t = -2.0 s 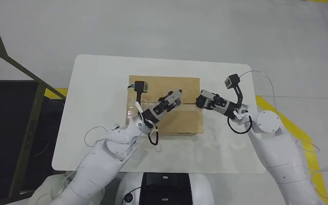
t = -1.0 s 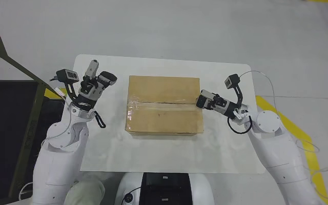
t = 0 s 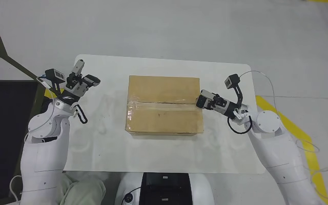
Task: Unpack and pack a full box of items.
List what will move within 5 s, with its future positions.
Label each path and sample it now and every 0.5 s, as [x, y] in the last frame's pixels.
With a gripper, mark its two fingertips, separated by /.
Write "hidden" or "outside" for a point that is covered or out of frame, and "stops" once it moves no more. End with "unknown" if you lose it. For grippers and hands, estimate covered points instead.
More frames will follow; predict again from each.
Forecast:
clear tape strip: [163, 105] [163, 102] [163, 101] [163, 100] [163, 100] [163, 99] [162, 99] [161, 99] [160, 97] [160, 93] [162, 91]
robot's right gripper: [202, 91]/[197, 100] [203, 86]/[197, 94] [202, 85]/[196, 94] [204, 84]/[197, 91] [198, 87]/[201, 94] [196, 90]/[202, 92] [189, 91]/[198, 93] [184, 93]/[195, 94] [185, 87]/[189, 88] [187, 78]/[188, 78] [195, 73]/[195, 72]

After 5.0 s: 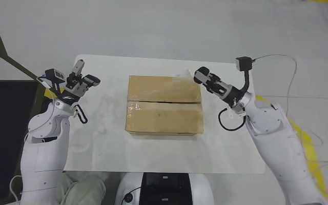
clear tape strip: [162, 91] [165, 94] [164, 94] [162, 92] [161, 91] [159, 90] [158, 91] [157, 92] [157, 96] [157, 99] [159, 102]
robot's right gripper: [195, 73]/[195, 72] [200, 82]/[201, 82] [202, 81]/[203, 81] [192, 73]/[192, 73] [190, 72]/[190, 72] [185, 68]/[185, 68] [181, 69]/[181, 69] [181, 75]/[182, 75] [179, 85]/[179, 84] [179, 94]/[179, 94] [181, 103]/[181, 103]

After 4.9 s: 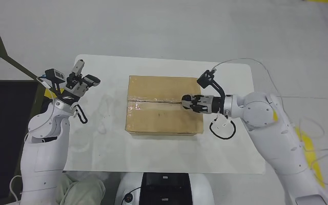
robot's right gripper: [180, 102]/[180, 102] [189, 91]/[190, 91] [180, 98]/[180, 98] [181, 104]/[181, 103] [180, 94]/[180, 94] [172, 91]/[172, 91] [172, 91]/[172, 91] [148, 93]/[148, 93] [122, 98]/[123, 98] [122, 101]/[122, 101] [129, 100]/[130, 100]

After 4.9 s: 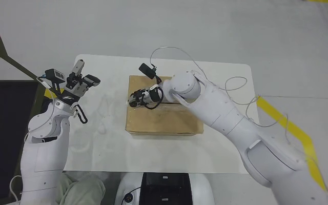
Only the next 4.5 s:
clear tape strip: [163, 105] [163, 105] [163, 105] [163, 105] [164, 105] [167, 108] stops
robot's right gripper: [128, 100]/[128, 100] [138, 102]/[139, 102] [159, 104]/[159, 104] [176, 105]/[177, 105] [190, 105]/[190, 105] [201, 104]/[201, 104] [211, 102]/[211, 103] [228, 91]/[228, 91] [228, 79]/[238, 90] [227, 77]/[243, 93]

